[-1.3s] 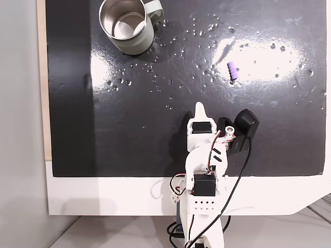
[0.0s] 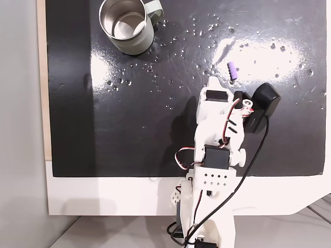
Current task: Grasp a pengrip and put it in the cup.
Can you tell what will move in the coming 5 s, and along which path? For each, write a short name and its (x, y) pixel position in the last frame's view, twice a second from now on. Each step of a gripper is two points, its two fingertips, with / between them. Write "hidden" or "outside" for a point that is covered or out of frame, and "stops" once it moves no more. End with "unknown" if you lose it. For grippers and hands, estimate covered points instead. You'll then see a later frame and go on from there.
gripper: (212, 79)/(212, 79) (245, 57)/(245, 57) (232, 58)/(232, 58) (238, 66)/(238, 65) (235, 70)/(251, 60) (231, 68)/(246, 58) (228, 72)/(241, 63) (229, 75)/(237, 69) (231, 75)/(232, 74) (231, 74)/(232, 73) (236, 58)/(236, 58)

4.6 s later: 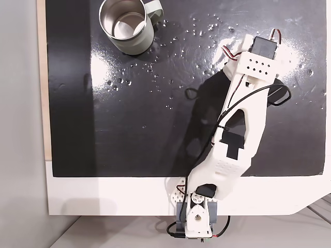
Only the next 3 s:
gripper: (233, 71)/(233, 70) (234, 58)/(234, 57) (198, 34)/(198, 33) (149, 13)/(149, 12) (126, 11)/(126, 10) (124, 14)/(124, 4) (124, 15)/outside

